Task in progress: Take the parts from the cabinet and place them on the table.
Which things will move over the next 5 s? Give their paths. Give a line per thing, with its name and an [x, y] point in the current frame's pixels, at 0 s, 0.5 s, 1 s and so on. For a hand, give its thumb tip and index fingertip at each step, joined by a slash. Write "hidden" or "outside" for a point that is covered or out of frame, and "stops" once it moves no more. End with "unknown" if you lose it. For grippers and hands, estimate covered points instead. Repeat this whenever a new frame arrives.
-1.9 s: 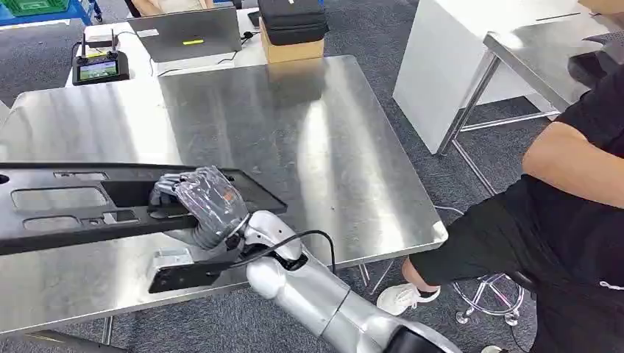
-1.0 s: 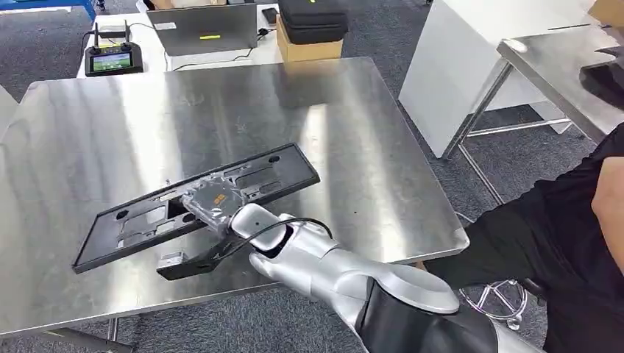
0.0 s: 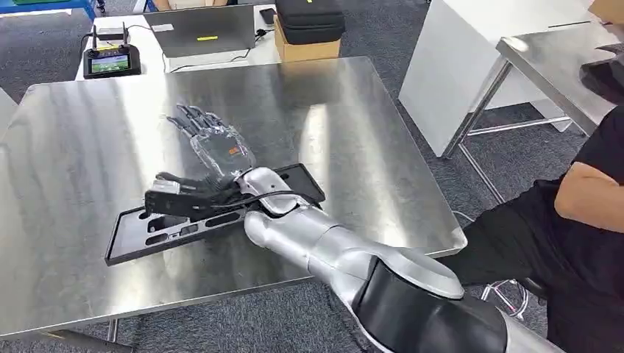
black plastic license plate frame: [215, 213] [215, 213] [215, 212] [213, 207] [225, 189] [219, 170] [226, 144] [233, 124] [250, 103] [246, 84] [246, 64]
five-fingered robot hand: [158, 176]/[167, 118] [222, 173]/[113, 130] [282, 243]/[174, 169] [309, 246]/[211, 172] [321, 250]/[230, 172] [321, 254]/[234, 171] [302, 266]/[230, 189] [273, 287]/[233, 227] [337, 333]/[334, 299] outside outside
human hand on the left: outside outside outside outside outside [622, 55]/[623, 72] [585, 68]/[583, 83] [491, 114]/[483, 125] [448, 134]/[441, 134] [434, 125]/[430, 125] [430, 109]/[425, 110]
human hand on the right: outside outside outside outside outside outside outside [595, 252]/[602, 256] [587, 240]/[593, 244] [571, 212]/[576, 216] [559, 190]/[564, 194]

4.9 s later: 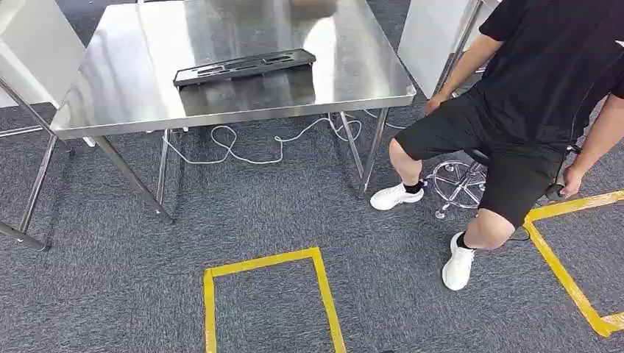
black plastic license plate frame: [245, 67] [253, 50] [245, 39] [237, 33] [217, 27] [194, 22] hidden hidden hidden hidden hidden
human hand on the left: [430, 112]/[425, 113] [431, 97]/[426, 98] [418, 84]/[413, 85] [409, 70]/[405, 73] [390, 58]/[386, 60] [370, 51]/[366, 53] outside outside outside outside outside
human hand on the right: [561, 193]/[566, 197] [551, 176]/[556, 181] [532, 155]/[535, 160] [512, 138]/[514, 143] [484, 120]/[484, 127] [437, 105]/[436, 112] [378, 96]/[379, 102] [319, 86]/[321, 92] [261, 84]/[265, 90] [206, 94]/[211, 101] [150, 104]/[156, 112]

